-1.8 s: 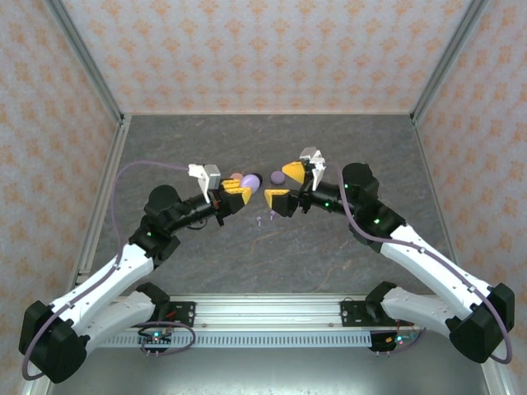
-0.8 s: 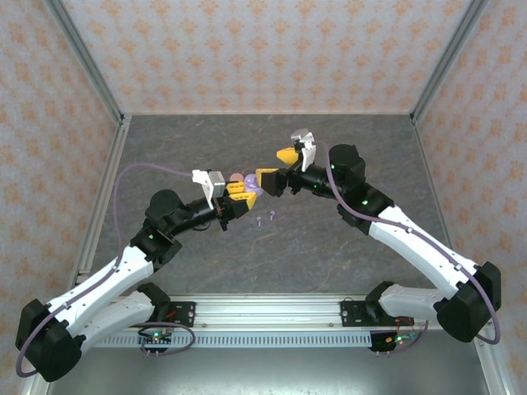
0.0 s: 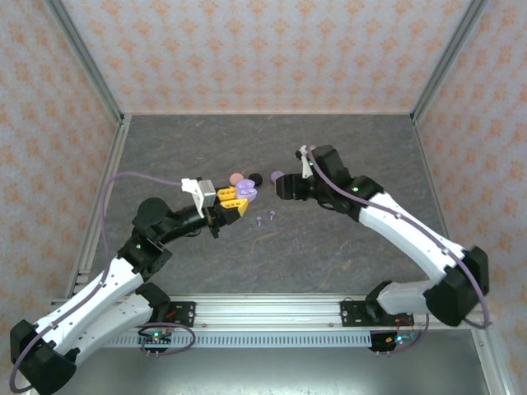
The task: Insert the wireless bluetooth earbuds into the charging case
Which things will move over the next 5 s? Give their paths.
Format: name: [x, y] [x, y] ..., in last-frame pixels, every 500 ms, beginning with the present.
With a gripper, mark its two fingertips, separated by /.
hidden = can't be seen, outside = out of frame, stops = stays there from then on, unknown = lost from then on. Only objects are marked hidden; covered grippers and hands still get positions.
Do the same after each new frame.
robot's right gripper: [280, 184]/[300, 181] [268, 206]/[285, 203] [266, 212]/[279, 210] [267, 213]/[277, 211] [268, 215]/[276, 213] [270, 214]/[275, 213] [273, 187]/[278, 187] [276, 172]/[281, 171] [259, 176]/[264, 175] [253, 176]/[258, 174] [253, 180]/[257, 178]

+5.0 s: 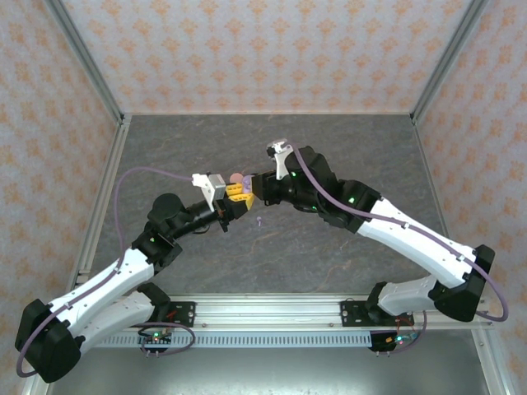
purple charging case: [250, 186] [250, 187] [248, 186] [242, 191] [237, 194] [236, 195] [237, 196] [238, 196] [243, 196] [250, 194] [254, 194]
purple earbud: hidden hidden [250, 181] [244, 185] [240, 189] [240, 189] [240, 190] [241, 190] [246, 190] [254, 189] hidden
purple earbud: [259, 221] [259, 221] [259, 221] [259, 221] [259, 221] [259, 221] [259, 221] [259, 221] hidden [262, 187] [252, 192]
robot's left gripper: [251, 190]/[253, 193] [251, 190]/[253, 194] [247, 190]/[250, 194] [240, 194]/[242, 199] [236, 199]/[238, 203] [236, 199]/[239, 204] [237, 200]/[239, 204] [237, 200]/[239, 204] [243, 199]/[245, 203] [251, 197]/[253, 200] [253, 197]/[255, 201]
robot's right gripper: [252, 180]/[257, 178] [246, 183]/[259, 178] [269, 166]/[288, 162] [265, 195]/[282, 193] [257, 217]/[270, 215] [255, 218]/[264, 216] [256, 218]/[263, 217] [258, 219]/[263, 218] [267, 186]/[273, 185] [266, 172]/[271, 169] [253, 181]/[257, 177]

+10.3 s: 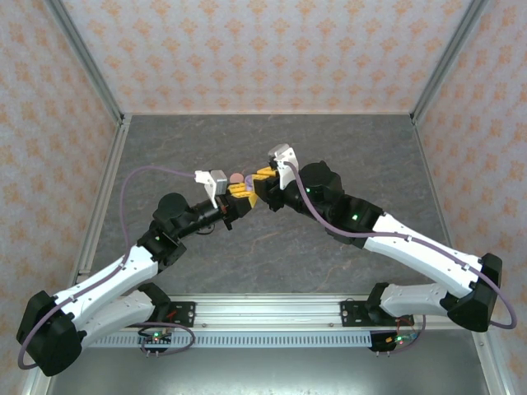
robot's right gripper: [254, 177]/[258, 173] [252, 175]/[256, 172] [248, 176]/[254, 172] [249, 171]/[262, 164] [260, 175]/[276, 166] [257, 180]/[272, 172] [258, 180]/[271, 173] [259, 180]/[271, 174] [260, 180]/[273, 174] [259, 182]/[271, 176] [254, 181]/[260, 177]

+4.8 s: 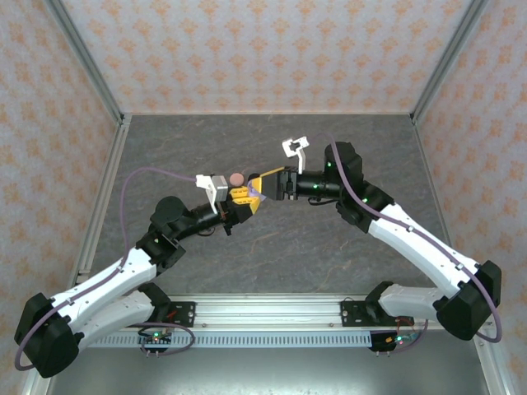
purple charging case: [256, 191] [258, 193] [258, 191] [259, 191] [262, 193] [270, 193] [273, 197] [274, 201] hidden [274, 204] [274, 204]
robot's left gripper: [257, 194]/[259, 197] [258, 195]/[260, 199] [259, 195]/[261, 199] [260, 194]/[262, 198] [260, 194]/[262, 198] [268, 195]/[271, 197] [272, 201]/[276, 202] [273, 203]/[278, 204] [265, 202]/[278, 203] [222, 170]/[244, 172] [174, 175]/[202, 174]
robot's right gripper: [253, 183]/[261, 178] [257, 182]/[262, 177] [256, 187]/[265, 181] [256, 189]/[262, 184] [266, 183]/[277, 177] [306, 175]/[330, 175] [312, 181]/[341, 182] [313, 181]/[342, 182] [317, 180]/[349, 182] [365, 185]/[396, 196] [361, 191]/[390, 199]

